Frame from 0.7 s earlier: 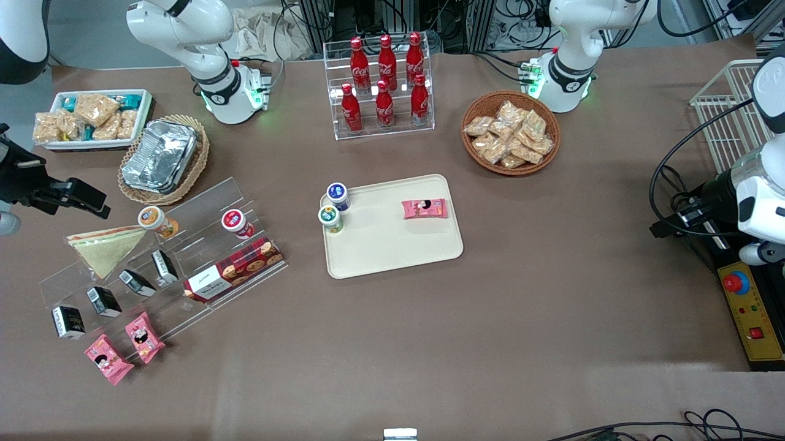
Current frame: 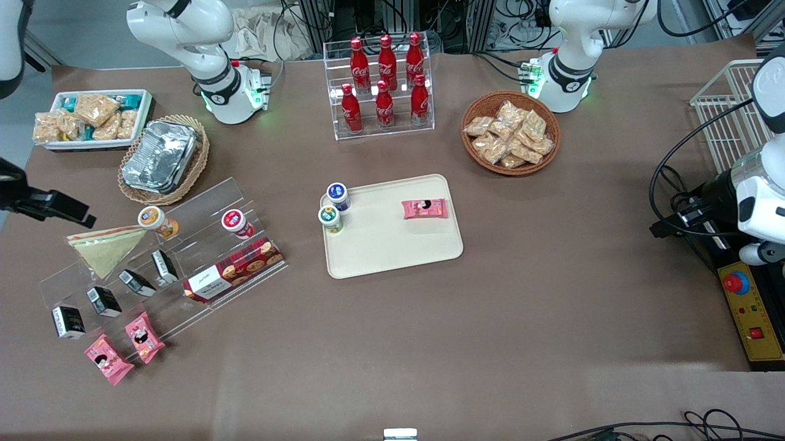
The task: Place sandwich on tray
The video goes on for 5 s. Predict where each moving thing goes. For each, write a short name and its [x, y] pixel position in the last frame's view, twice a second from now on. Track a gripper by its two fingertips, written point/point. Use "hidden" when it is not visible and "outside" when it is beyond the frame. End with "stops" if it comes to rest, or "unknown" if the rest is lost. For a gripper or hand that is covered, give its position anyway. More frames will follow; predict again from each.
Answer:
triangular sandwich: [106, 247] [106, 247] [106, 247] [106, 247] [105, 247] [100, 242] [95, 237] [86, 230] [106, 215] [196, 211] [287, 220]
gripper: [49, 216]/[92, 223] [16, 213]/[53, 228] [19, 221]/[49, 239] [52, 231]/[77, 249] [72, 237]/[95, 254] [87, 245]/[104, 258] [92, 250]/[102, 257] [71, 237]/[78, 242] [74, 223]/[82, 227] [178, 216]/[184, 224] [287, 226]/[292, 234]

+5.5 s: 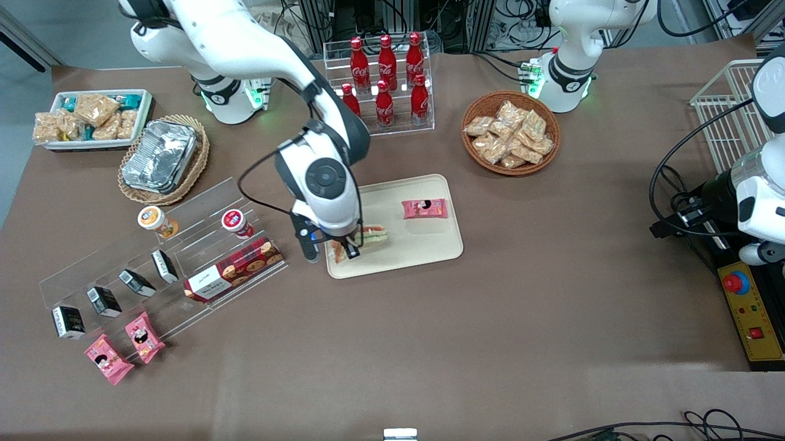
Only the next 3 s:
triangular sandwich: [357, 241] [374, 242] [389, 243] stops
gripper: [348, 241]/[351, 248] [373, 243]/[375, 250] [381, 239]/[384, 252] [383, 232]/[391, 260] [354, 222]/[375, 249] [270, 210]/[305, 227] [184, 219]/[229, 227]

